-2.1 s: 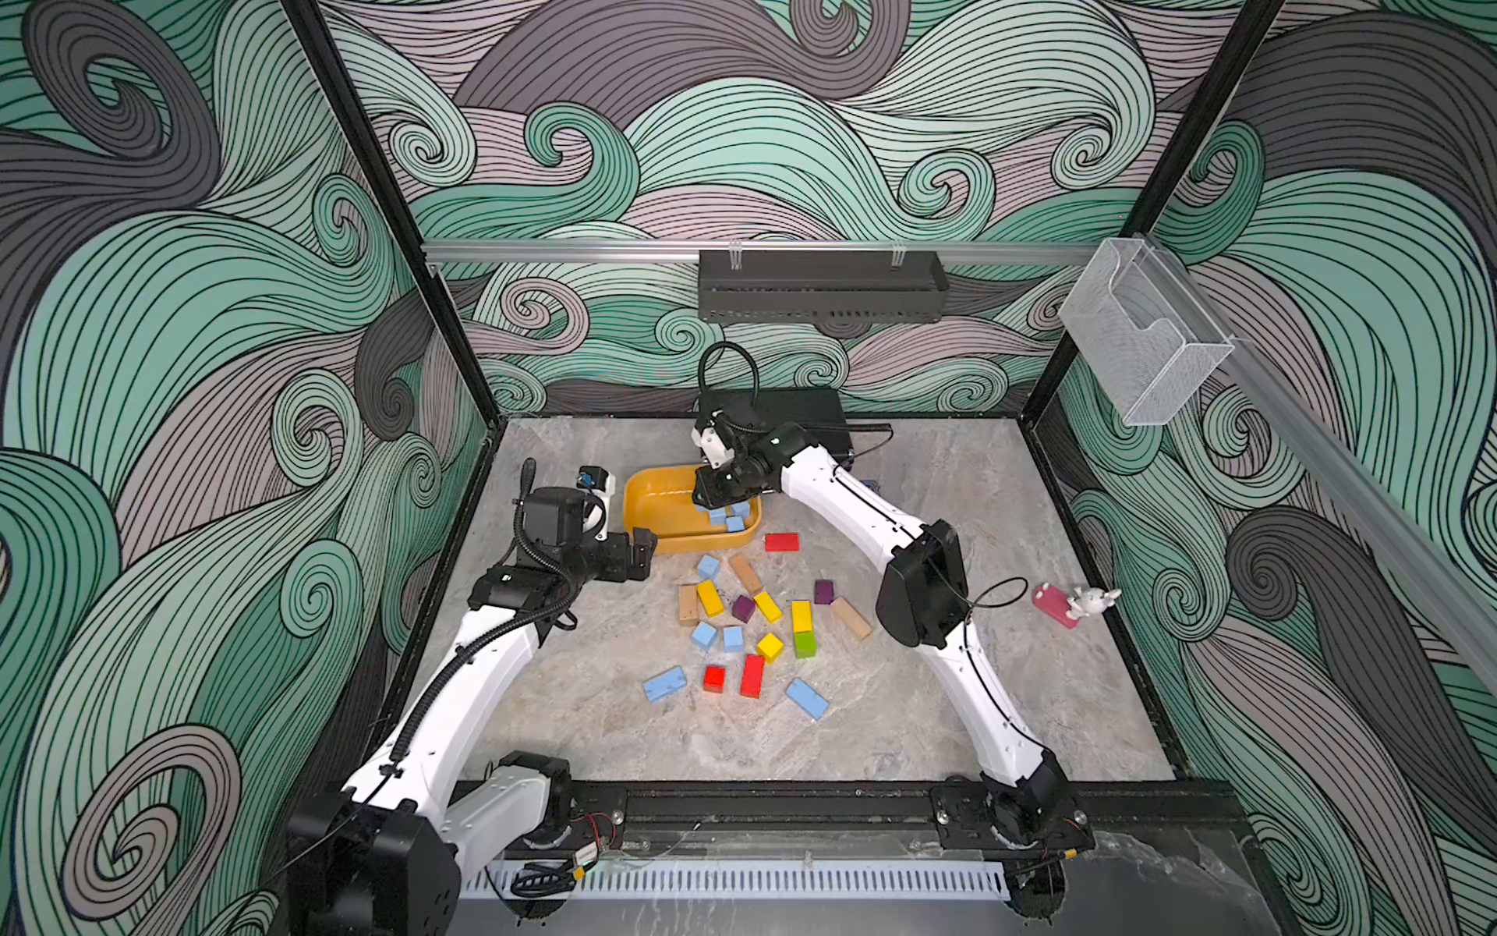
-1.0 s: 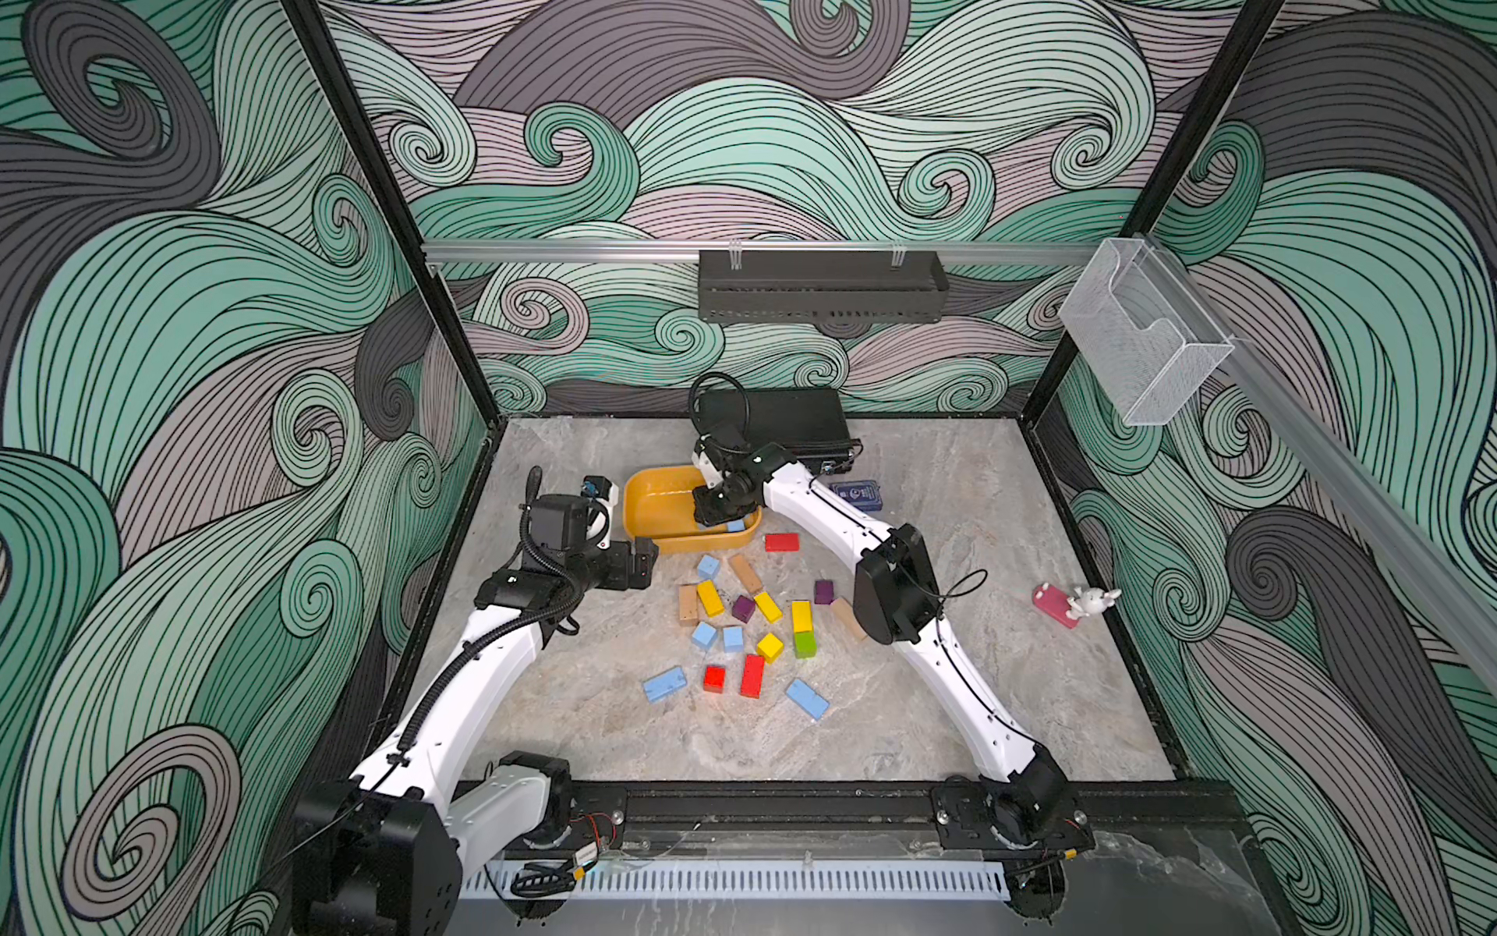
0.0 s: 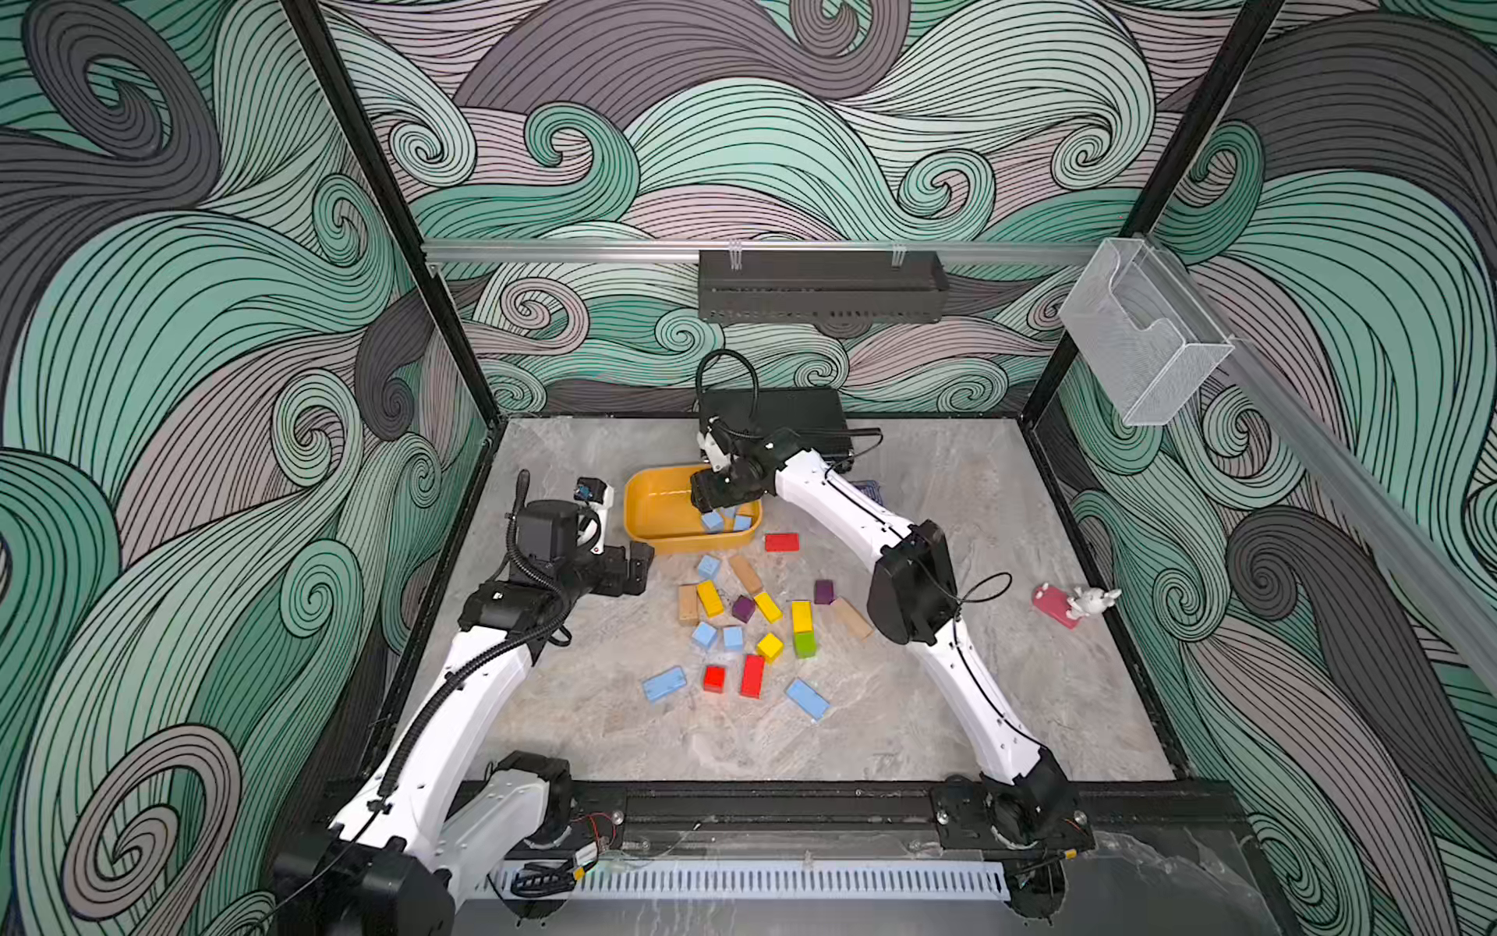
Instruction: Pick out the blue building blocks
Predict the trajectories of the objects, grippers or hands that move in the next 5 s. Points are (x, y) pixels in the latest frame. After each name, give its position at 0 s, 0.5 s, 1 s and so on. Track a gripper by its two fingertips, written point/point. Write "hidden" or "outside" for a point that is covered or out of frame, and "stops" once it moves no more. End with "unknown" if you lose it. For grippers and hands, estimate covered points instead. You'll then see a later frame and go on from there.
robot's left gripper: (594, 545)/(652, 552) (593, 544)/(652, 556) (615, 557)/(672, 580) (631, 603)/(691, 619) (631, 676)/(696, 667) (626, 707)/(685, 675) (637, 714)/(692, 686) (642, 709)/(689, 690) (647, 703)/(688, 687) stops
robot's right gripper: (694, 500)/(726, 492) (698, 481)/(745, 466) (739, 512)/(789, 490) (795, 579)/(846, 558) (817, 634)/(869, 619) (819, 654)/(870, 641) stops

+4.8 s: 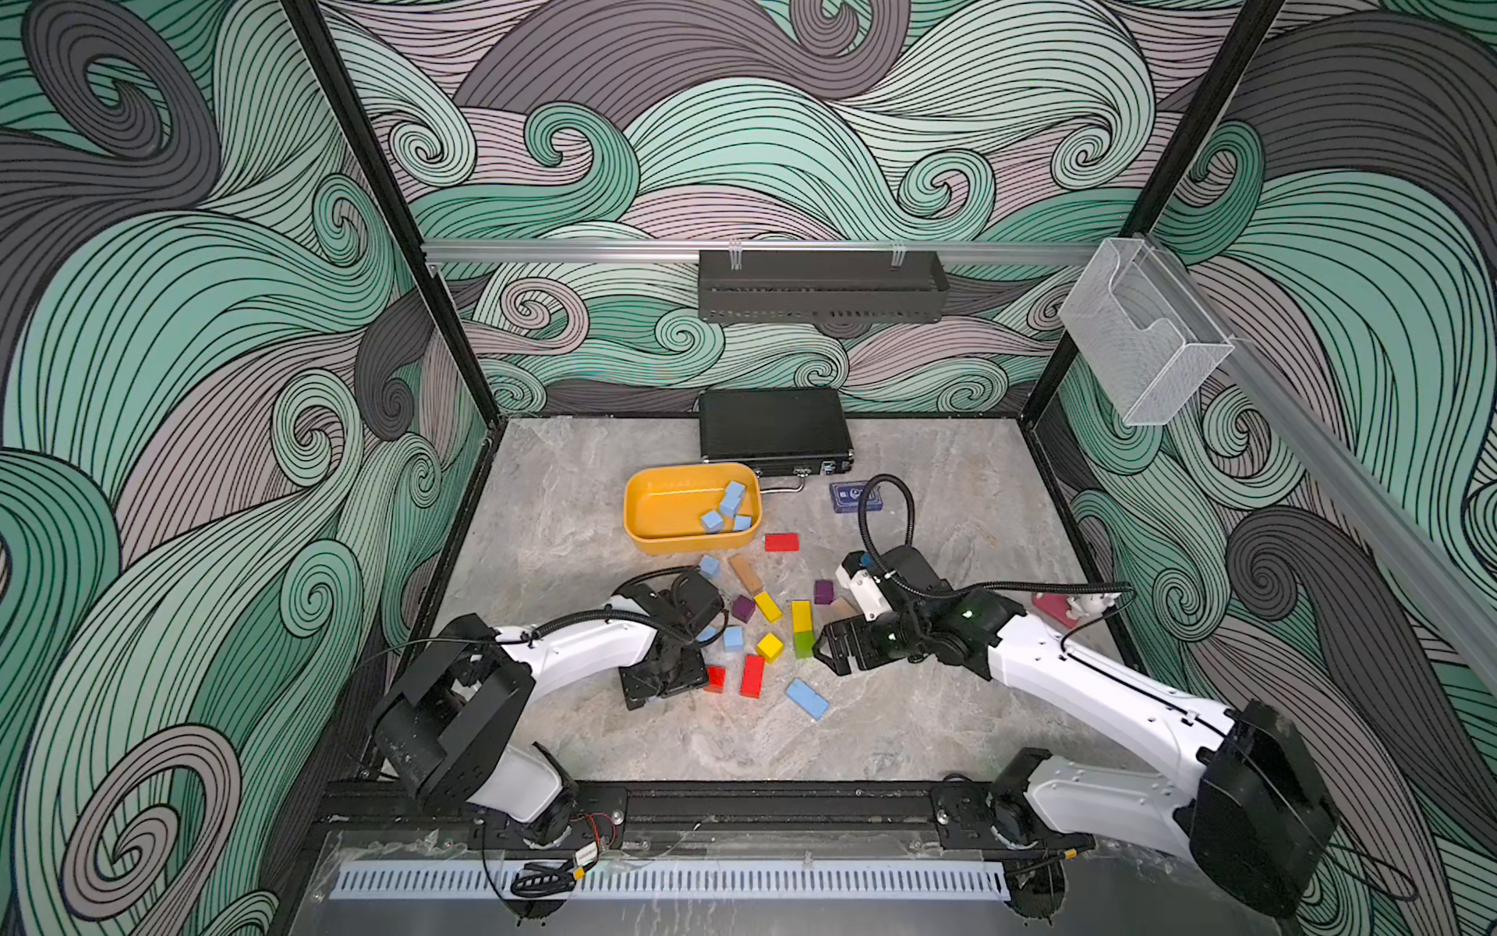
robot's left gripper: (643, 699)/(689, 683) (649, 694)/(686, 681) (640, 688)/(677, 677) (633, 626)/(672, 619) (623, 560)/(663, 557) (625, 506)/(663, 506) (646, 490)/(680, 491) (658, 490)/(690, 490) (660, 498)/(690, 498) stops
robot's right gripper: (815, 652)/(863, 638) (813, 650)/(861, 636) (809, 642)/(857, 627) (797, 609)/(842, 591) (789, 581)/(834, 562) (795, 527)/(840, 519) (782, 511)/(826, 508) (773, 507)/(816, 505) (767, 514)/(809, 512) stops

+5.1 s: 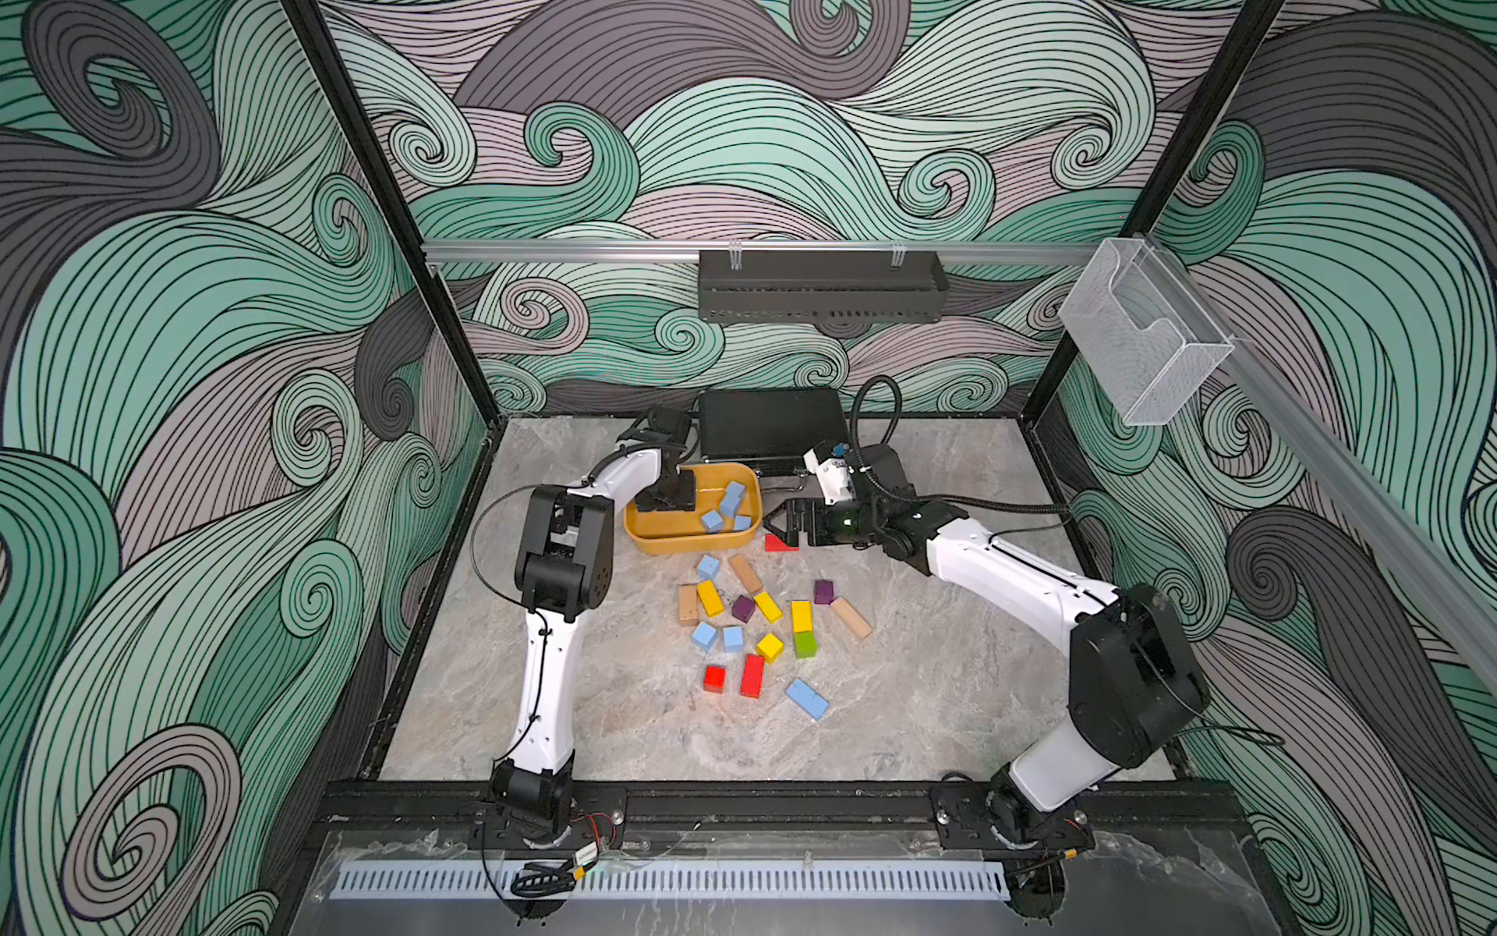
robot's left gripper: (657, 506)/(687, 505) (652, 497)/(694, 494) (643, 464)/(697, 456) (642, 489)/(701, 490) (655, 548)/(715, 560) (666, 591)/(723, 603) (674, 621)/(723, 630) (680, 636)/(719, 643) stops
robot's right gripper: (765, 522)/(807, 521) (769, 519)/(811, 516) (785, 525)/(829, 518) (811, 562)/(858, 548) (829, 602)/(877, 588) (825, 627)/(870, 616) (816, 626)/(861, 616) stops

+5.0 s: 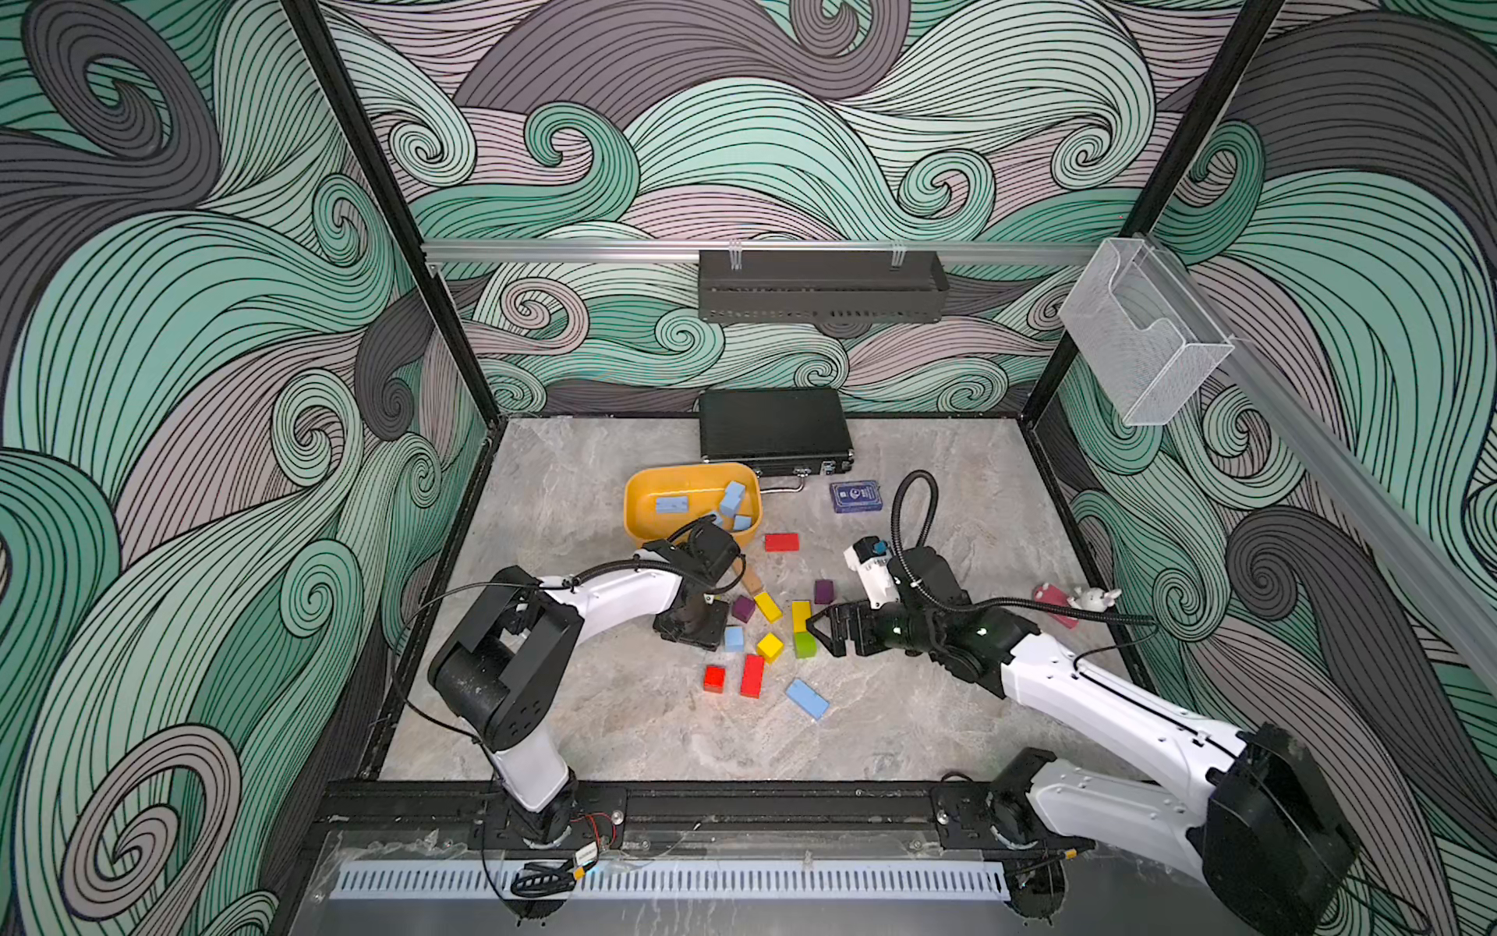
robot's left gripper: (689, 636)/(715, 642) (691, 639)/(708, 642) (687, 631)/(704, 635) (680, 585)/(698, 588) (672, 528)/(690, 532) (665, 496)/(683, 499) (669, 488)/(685, 491) (689, 490)/(705, 492) (699, 496)/(714, 498) stops
robot's right gripper: (807, 625)/(851, 615) (807, 625)/(851, 614) (805, 617)/(849, 605) (802, 590)/(846, 576) (793, 556)/(839, 542) (786, 536)/(833, 523) stops

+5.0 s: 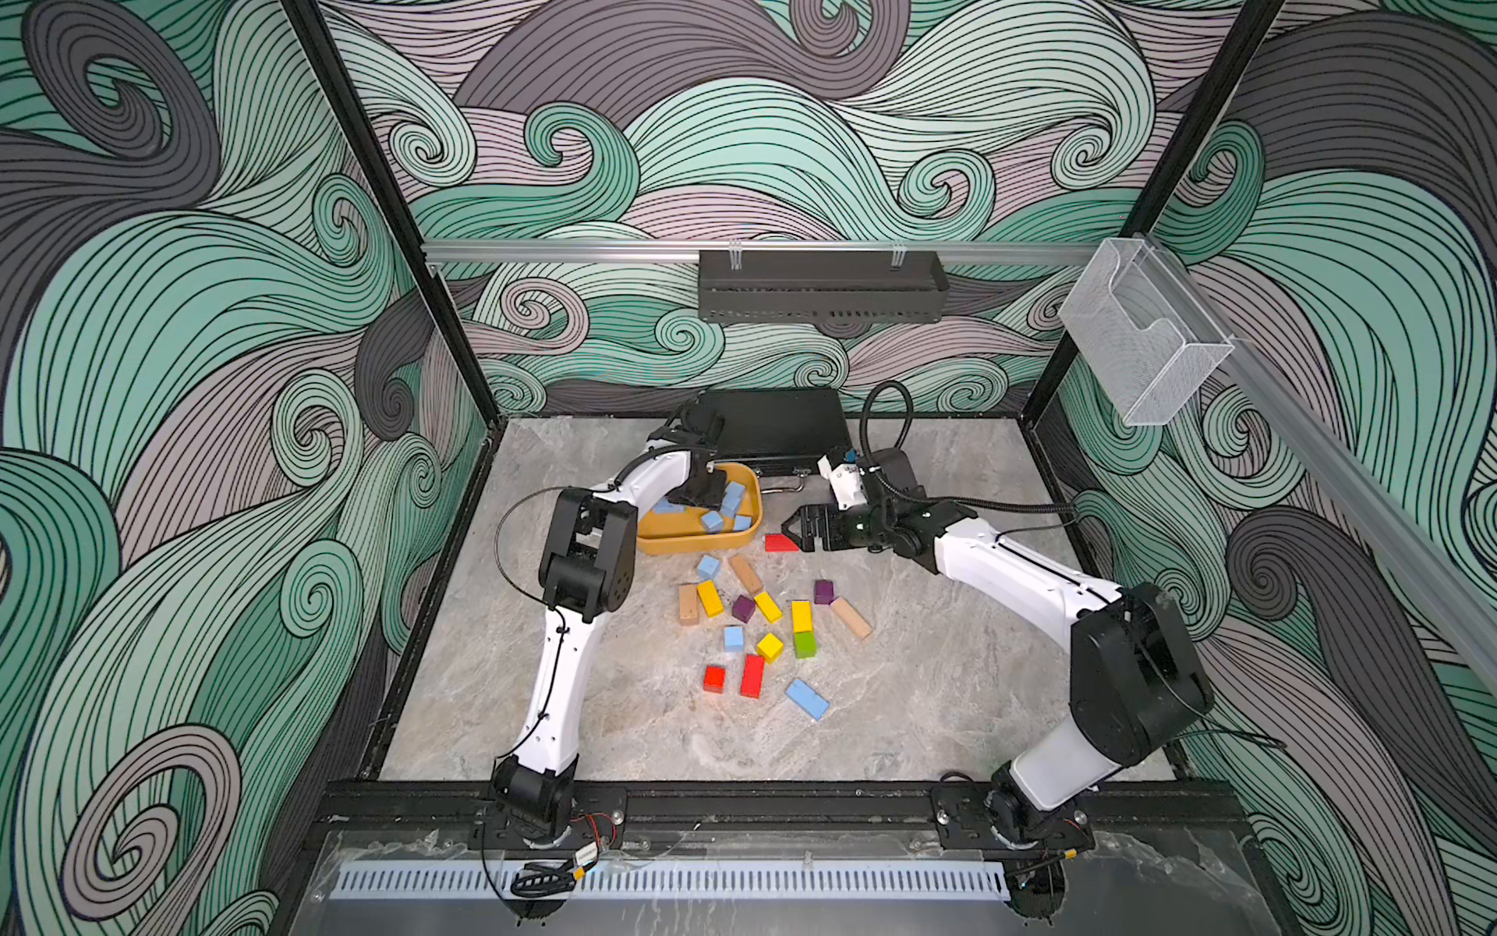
robot's left gripper: (690, 497)/(717, 502) (685, 490)/(721, 494) (673, 482)/(722, 485) (669, 506)/(725, 515) (675, 550)/(730, 564) (682, 562)/(733, 576) (693, 557)/(737, 570) (699, 556)/(735, 567) (698, 563)/(726, 573) stops
robot's right gripper: (783, 528)/(827, 525) (784, 529)/(827, 525) (798, 530)/(842, 525) (809, 563)/(854, 555) (814, 599)/(859, 590) (811, 603)/(856, 595) (803, 604)/(848, 595) stops

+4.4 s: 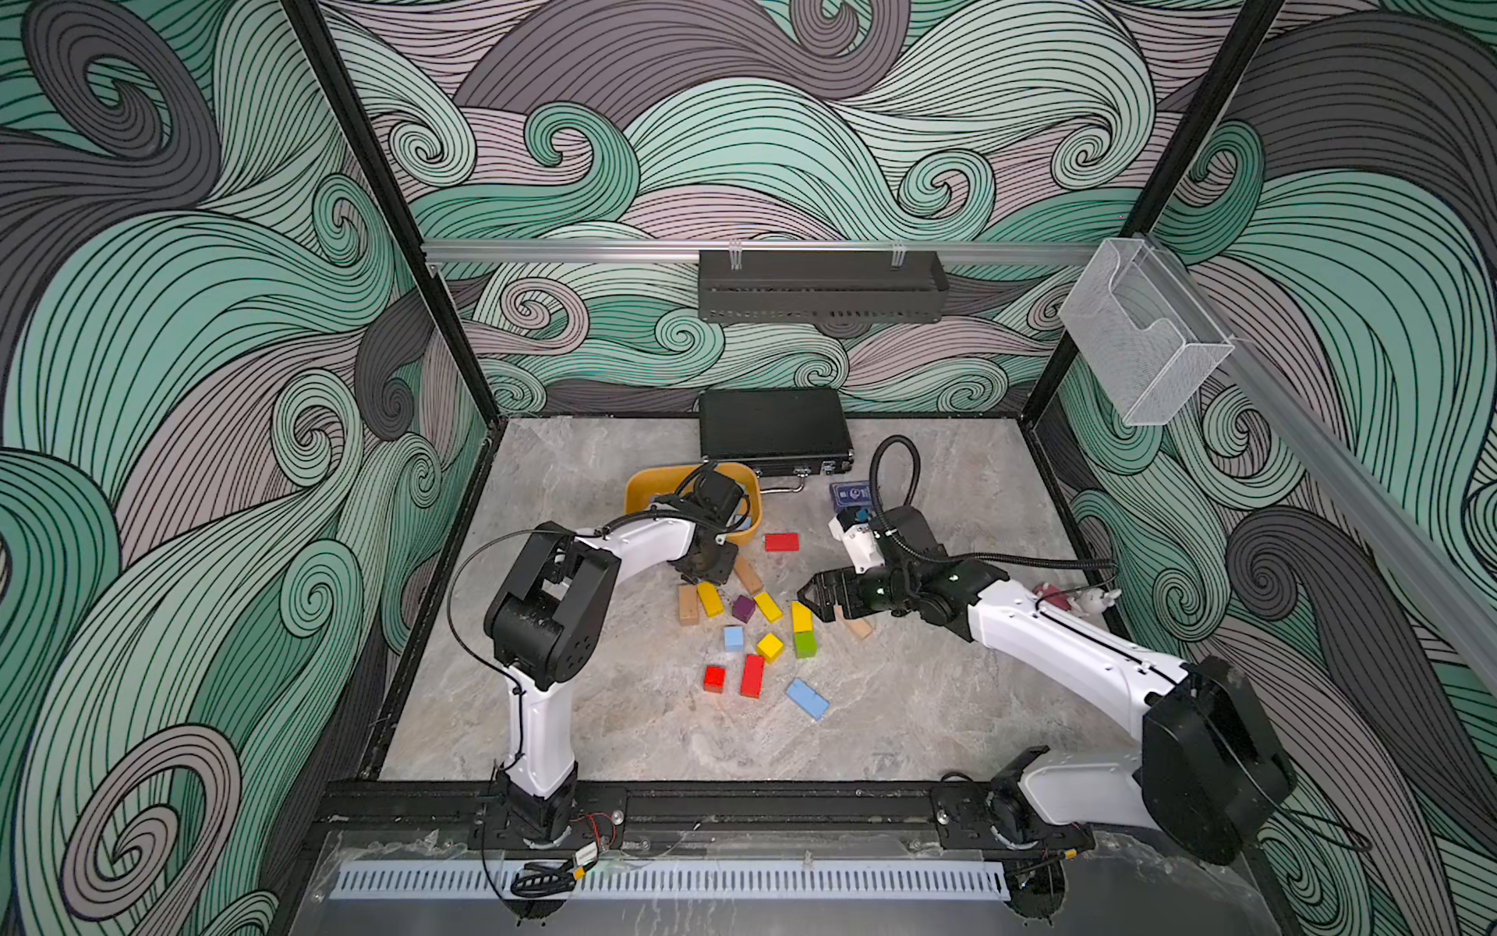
robot's left gripper: (700, 565)/(720, 572) (701, 568)/(717, 573) (700, 555)/(716, 560) (696, 524)/(713, 529) (684, 505)/(701, 510) (672, 488)/(689, 492) (678, 485)/(693, 490) (670, 487)/(685, 491) (675, 491)/(690, 496) (684, 492)/(698, 496) (687, 497)/(701, 500)
robot's right gripper: (799, 596)/(844, 586) (801, 596)/(846, 585) (806, 590)/(851, 579) (805, 571)/(850, 558) (792, 540)/(836, 526) (780, 531)/(824, 519) stops

